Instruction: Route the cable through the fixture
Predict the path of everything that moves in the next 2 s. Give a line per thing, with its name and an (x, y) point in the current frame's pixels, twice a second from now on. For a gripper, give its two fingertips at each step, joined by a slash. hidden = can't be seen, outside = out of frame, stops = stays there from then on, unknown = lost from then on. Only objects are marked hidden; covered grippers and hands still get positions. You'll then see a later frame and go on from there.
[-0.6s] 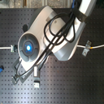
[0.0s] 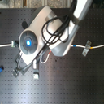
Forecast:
robot's right gripper: (40, 47)/(40, 46) (36, 44)/(36, 43) (35, 44)/(36, 43) (33, 43)/(34, 42) (32, 42)/(32, 41)

